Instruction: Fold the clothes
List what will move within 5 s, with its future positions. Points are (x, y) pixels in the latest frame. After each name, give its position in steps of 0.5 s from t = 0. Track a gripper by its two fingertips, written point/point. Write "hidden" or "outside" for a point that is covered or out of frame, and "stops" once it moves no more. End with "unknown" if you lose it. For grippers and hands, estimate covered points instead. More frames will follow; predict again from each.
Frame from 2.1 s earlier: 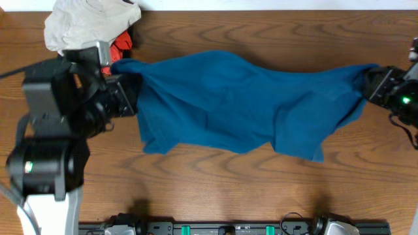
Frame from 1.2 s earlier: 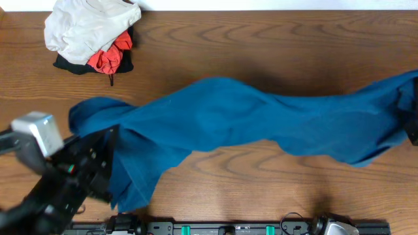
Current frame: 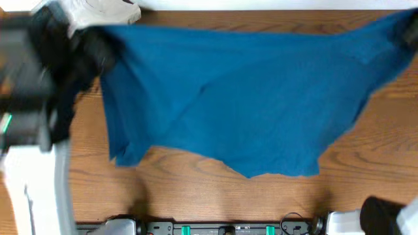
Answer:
blue t-shirt: (249, 91) (248, 77) (247, 86) (247, 92) (247, 92) (247, 92) (247, 92) (247, 92) (247, 92) (248, 92) (251, 98)
robot's left gripper: (109, 22)/(110, 21) (140, 17)/(140, 17) (135, 36)/(156, 26) (126, 58)/(157, 47) (130, 85)/(159, 76) (132, 88)/(161, 84) (133, 92)/(161, 89) stops
robot's right gripper: (416, 11)/(416, 11) (361, 6)/(361, 6) (316, 21)/(335, 27) (312, 36)/(347, 45) (278, 73)/(313, 76) (261, 93)/(293, 92) (252, 131)/(283, 128) (239, 154)/(270, 148) (239, 149)/(268, 143) (254, 149)/(262, 147) (285, 155)/(285, 155)

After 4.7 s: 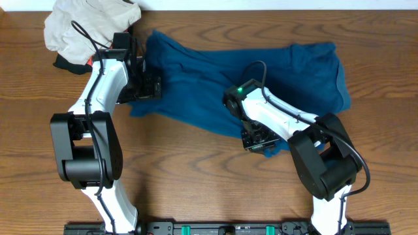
blue t-shirt: (248, 92) (252, 102) (256, 111) (261, 121) (261, 121) (261, 121) (261, 121) (262, 119) (262, 114) (258, 111) (253, 118)
robot's left gripper: (133, 90)/(162, 88) (133, 92)/(162, 90) (143, 88)/(170, 84) (149, 76)/(175, 71) (153, 77)/(178, 70) (157, 77)/(179, 71) (159, 77)/(178, 71) (169, 79)/(170, 79) (161, 55)/(162, 55) (146, 49)/(147, 49) (124, 75)/(125, 75)
robot's right gripper: (267, 153)/(271, 152) (299, 156)/(299, 156) (280, 153)/(316, 148) (276, 104)/(308, 108) (292, 69)/(322, 77) (314, 56)/(341, 68) (302, 62)/(325, 75) (309, 64)/(314, 67) (327, 42)/(327, 42) (345, 38)/(345, 38) (380, 58)/(380, 58)

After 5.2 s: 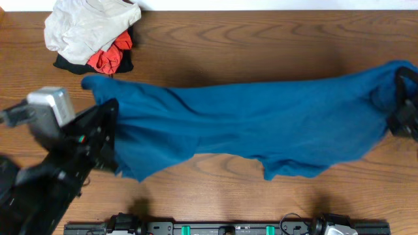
blue t-shirt: (251, 121) (253, 148) (251, 97) (247, 84) (250, 97) stops
robot's left gripper: (115, 89)/(116, 89) (98, 104)/(99, 104) (108, 37)/(109, 36) (145, 22)/(147, 22) (140, 47)/(165, 38) (141, 85)/(171, 77) (147, 109)/(175, 103) (148, 111)/(175, 106) (145, 111)/(170, 104) (145, 108)/(171, 102) (145, 106)/(171, 101)
robot's right gripper: (404, 66)/(404, 66) outside (408, 12)/(408, 12) (350, 11)/(350, 11) (314, 23)/(344, 35) (314, 63)/(350, 73) (292, 98)/(326, 105) (280, 139)/(312, 146) (269, 152)/(302, 161) (262, 154)/(291, 167) (271, 160)/(283, 166)

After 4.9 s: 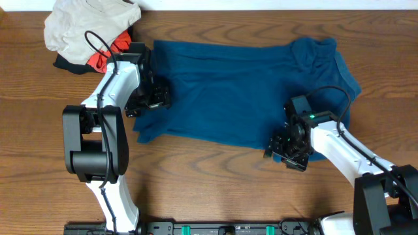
blue t-shirt: (250, 97) (250, 97) (250, 97) (250, 97) (250, 97) (252, 99) (255, 110) stops
robot's left gripper: (145, 107)/(171, 101) (144, 116)/(169, 110) (143, 124)/(168, 119) (150, 128)/(173, 125) (160, 130)/(161, 130) (160, 127)/(161, 127) (153, 124)/(164, 122) (167, 144)/(179, 142) (169, 154)/(180, 152) (170, 158)/(180, 156) (175, 161)/(175, 161)
robot's right gripper: (266, 156)/(288, 166) (278, 163)/(278, 163) (277, 163)/(277, 163) (277, 162)/(277, 162) (278, 163)/(278, 163) (302, 153)/(302, 153) (309, 164)/(309, 164) (307, 158)/(307, 158) stops

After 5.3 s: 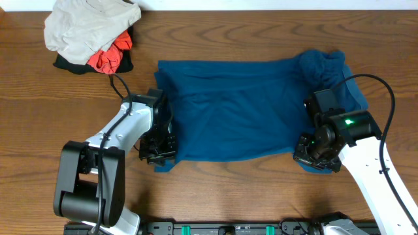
blue t-shirt: (255, 110) (255, 110) (255, 110) (255, 113) (255, 120) (255, 122) (255, 122) (255, 122) (255, 122) (252, 119) (250, 120)
robot's left gripper: (171, 159)/(178, 158) (169, 150)/(185, 148) (174, 153)/(180, 152) (174, 159)/(175, 159) (171, 144)/(178, 143) (168, 136)/(187, 134) (177, 133)/(195, 131) (182, 137)/(197, 135) (191, 137)/(192, 137) (167, 129)/(168, 129) (148, 120)/(149, 119)
robot's right gripper: (308, 161)/(308, 161) (308, 161)/(308, 161) (308, 161)/(308, 161) (311, 168)/(311, 168) (321, 170)/(321, 170) (320, 164)/(320, 164) (318, 159)/(318, 159) stops

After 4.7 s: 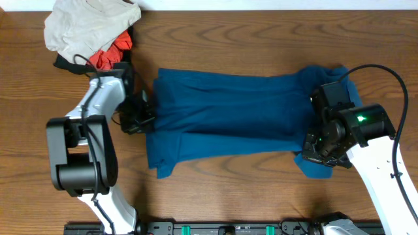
blue t-shirt: (250, 117) (250, 122) (249, 128) (250, 130) stops
robot's left gripper: (156, 124)/(157, 123) (144, 120)/(145, 119) (127, 119)/(127, 119) (141, 126)/(149, 122) (162, 152)/(171, 149) (134, 136)/(147, 133) (138, 180)/(159, 170) (153, 188)/(171, 176) (161, 179)/(176, 166) (171, 173)/(174, 170) (172, 173)/(173, 172)
robot's right gripper: (318, 157)/(318, 157) (321, 165)/(322, 165) (321, 172)/(328, 173) (305, 167)/(345, 176) (301, 151)/(339, 160) (316, 130)/(352, 146) (317, 127)/(352, 143) (317, 129)/(352, 145) (316, 132)/(351, 149) (316, 142)/(352, 159) (325, 164)/(358, 191)

